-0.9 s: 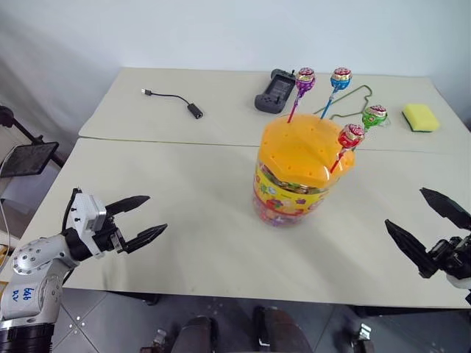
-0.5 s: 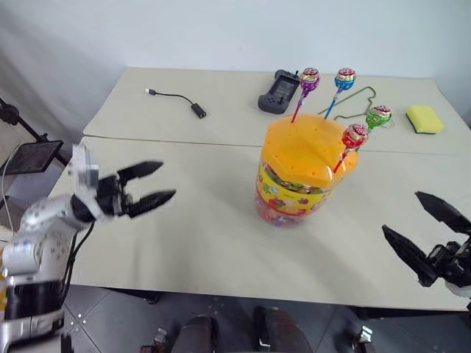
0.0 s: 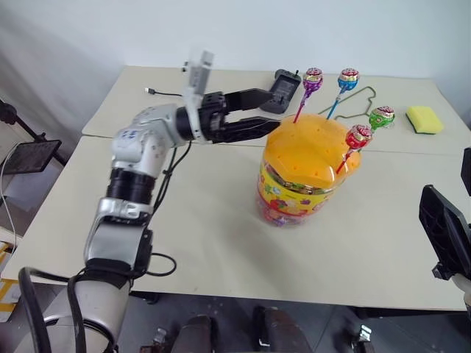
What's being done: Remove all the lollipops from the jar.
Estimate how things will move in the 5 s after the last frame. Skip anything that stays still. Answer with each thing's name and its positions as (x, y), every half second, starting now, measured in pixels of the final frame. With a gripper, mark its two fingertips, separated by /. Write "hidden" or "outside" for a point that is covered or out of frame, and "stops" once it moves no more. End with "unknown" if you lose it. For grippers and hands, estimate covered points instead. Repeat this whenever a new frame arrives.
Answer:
purple lollipop: (309, 88) (311, 88) (247, 22) (209, 80) (171, 138) (141, 185) hidden hidden hidden hidden hidden
green lollipop: (375, 124) (375, 124) (375, 124) (377, 125) (380, 126) (381, 126) (381, 126) (381, 126) (406, 105) (434, 188) (409, 239)
red lollipop: (352, 143) (352, 143) (352, 143) (354, 144) (356, 145) (358, 146) (358, 146) (358, 146) (362, 144) (373, 148) (363, 143)
blue lollipop: (341, 87) (341, 87) (341, 87) (343, 88) (346, 88) (348, 89) (348, 89) (348, 89) (348, 89) (356, 90) (348, 89)
left gripper: (274, 94)/(281, 123) (312, 106)/(316, 112) (256, 41)/(261, 45) (226, 79)/(232, 92) (197, 117)/(202, 140) (184, 148)/(187, 179) (190, 154)/(193, 188) (200, 143)/(201, 176) (214, 129)/(216, 161) (236, 155)/(234, 198) (241, 156)/(238, 199)
right gripper: (466, 149)/(428, 185) (464, 160)/(424, 193) (407, 154)/(374, 213) (390, 153)/(360, 203) (373, 151)/(347, 192) (354, 152)/(330, 182) (382, 155)/(365, 189) (380, 134)/(357, 154) (383, 120)/(376, 126) (430, 195)/(425, 199) (411, 208)/(399, 219)

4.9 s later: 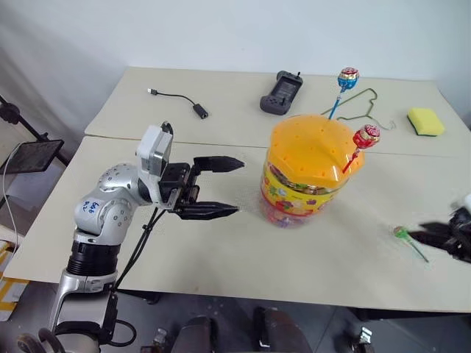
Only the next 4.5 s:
red lollipop: (362, 143) (369, 145) (363, 155) (446, 114) (412, 200) (401, 237) stops
blue lollipop: (348, 89) (348, 89) (352, 92) (364, 91) (357, 90) (361, 90) (366, 90) (404, 64) (443, 146) (438, 235)
left gripper: (244, 164)/(240, 209) (228, 126)/(228, 157) (241, 129)/(238, 161) (252, 144)/(246, 183) (252, 147)/(247, 187) (242, 121)/(244, 150) (245, 105)/(251, 126) (254, 112)/(259, 140) (259, 145)/(258, 182) (258, 162)/(255, 202)
right gripper: (419, 224)/(408, 233) (378, 143)/(364, 164) (347, 159)/(342, 164) (428, 119)/(422, 124) (418, 196)/(405, 205) (398, 153)/(380, 169) (364, 104)/(351, 117) (381, 79)/(374, 85) (431, 158)/(426, 161) (457, 205)/(437, 215)

